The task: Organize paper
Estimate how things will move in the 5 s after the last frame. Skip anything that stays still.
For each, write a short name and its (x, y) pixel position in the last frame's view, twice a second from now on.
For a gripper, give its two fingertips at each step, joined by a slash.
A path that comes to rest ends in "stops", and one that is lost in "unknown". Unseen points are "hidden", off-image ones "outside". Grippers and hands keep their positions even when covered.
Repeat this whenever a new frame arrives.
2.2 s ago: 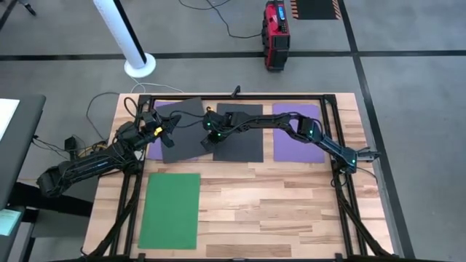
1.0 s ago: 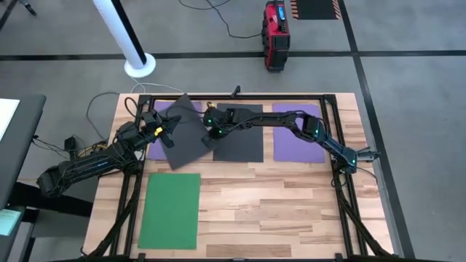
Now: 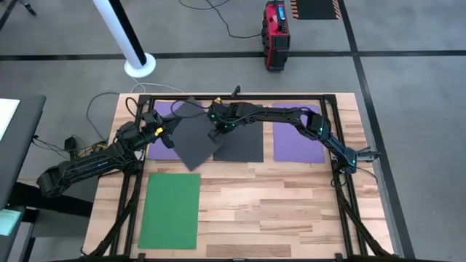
black paper sheet: (191, 133) (196, 134) (198, 134) (199, 136) (205, 137) (215, 138) (221, 139) (224, 142) (228, 144) stops
left gripper: (182, 117)/(181, 116) (183, 117)/(181, 116) (183, 117)/(181, 116) (183, 117)/(181, 116) (182, 117)/(181, 116) (182, 117)/(181, 116) (182, 117)/(181, 116) (181, 116)/(179, 115) (178, 111)/(176, 110) (185, 115)/(184, 114) (196, 121)/(195, 120)
right gripper: (210, 135)/(210, 133) (213, 134)/(212, 132) (214, 134)/(213, 132) (215, 136)/(215, 134) (223, 137)/(222, 134) (234, 136)/(233, 133) (239, 137)/(238, 135) (242, 143)/(242, 141) (246, 149)/(245, 147) stops

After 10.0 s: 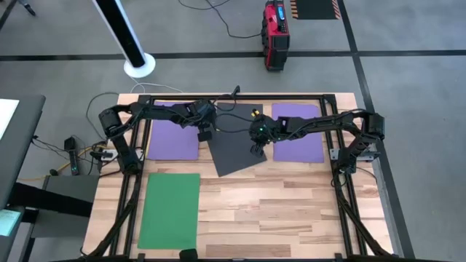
left gripper: (203, 130)/(202, 127) (205, 130)/(204, 127) (208, 129)/(206, 126) (207, 129)/(205, 126) (203, 129)/(202, 126) (209, 125)/(208, 122) (215, 119)/(214, 117) (220, 119)/(219, 116) (226, 126)/(225, 123) (228, 147)/(228, 145) (226, 164)/(226, 161)
right gripper: (256, 146)/(255, 144) (256, 146)/(255, 144) (256, 147)/(255, 145) (256, 148)/(255, 146) (256, 148)/(255, 146) (256, 147)/(255, 145) (257, 147)/(257, 145) (257, 149)/(257, 147) (256, 151)/(256, 148) (263, 148)/(263, 146) (267, 146)/(267, 144)

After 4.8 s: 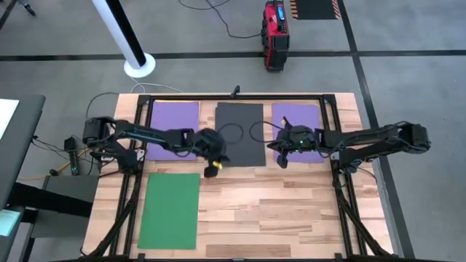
left gripper: (229, 160)/(229, 158) (221, 169)/(221, 167) (221, 166)/(221, 164) (226, 163)/(226, 161) (231, 161)/(231, 159) (229, 155)/(229, 153) (224, 150)/(224, 148) (210, 152)/(209, 149) (197, 155)/(196, 151) (188, 159)/(188, 151) (180, 163)/(179, 151)

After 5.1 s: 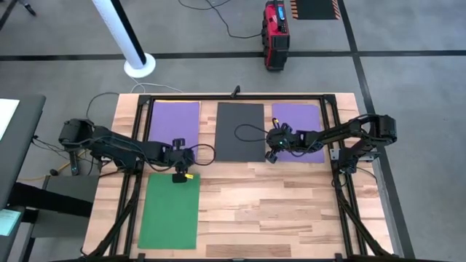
purple paper sheet: (173, 131) (174, 132) (179, 133) (185, 133) (192, 134) (196, 134) (200, 134) (201, 134) (202, 130) stops
left gripper: (178, 164)/(177, 151) (179, 163)/(179, 150) (184, 163)/(182, 150) (189, 163)/(188, 150) (193, 163)/(193, 150) (195, 162)/(196, 151) (197, 161)/(198, 152) (200, 157)/(201, 152) (207, 147)/(206, 145) (201, 144)/(200, 142) (196, 141)/(195, 139)
right gripper: (267, 148)/(267, 146) (267, 148)/(267, 146) (263, 150)/(263, 145) (240, 151)/(240, 143) (223, 154)/(222, 144) (219, 155)/(217, 146) (214, 157)/(212, 148) (212, 156)/(210, 147) (213, 152)/(212, 148) (213, 149)/(212, 147) (212, 141)/(212, 139)

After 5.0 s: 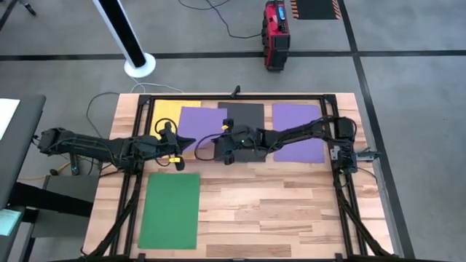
purple paper sheet: (201, 130) (209, 128) (216, 126) (231, 126) (243, 126) (255, 129) (268, 132) (280, 134) (292, 137) (297, 137) (299, 135)
left gripper: (196, 141)/(195, 139) (193, 139)/(192, 137) (189, 137)/(189, 134) stops
right gripper: (212, 142)/(211, 140) (219, 135)/(218, 133) (226, 129)/(226, 127) (240, 125)/(240, 123) (252, 127)/(252, 124) (268, 127)/(268, 124) (282, 126)/(282, 124) (297, 126)/(297, 124) (310, 124)/(310, 122) (316, 120)/(315, 112) (313, 116)/(310, 105)

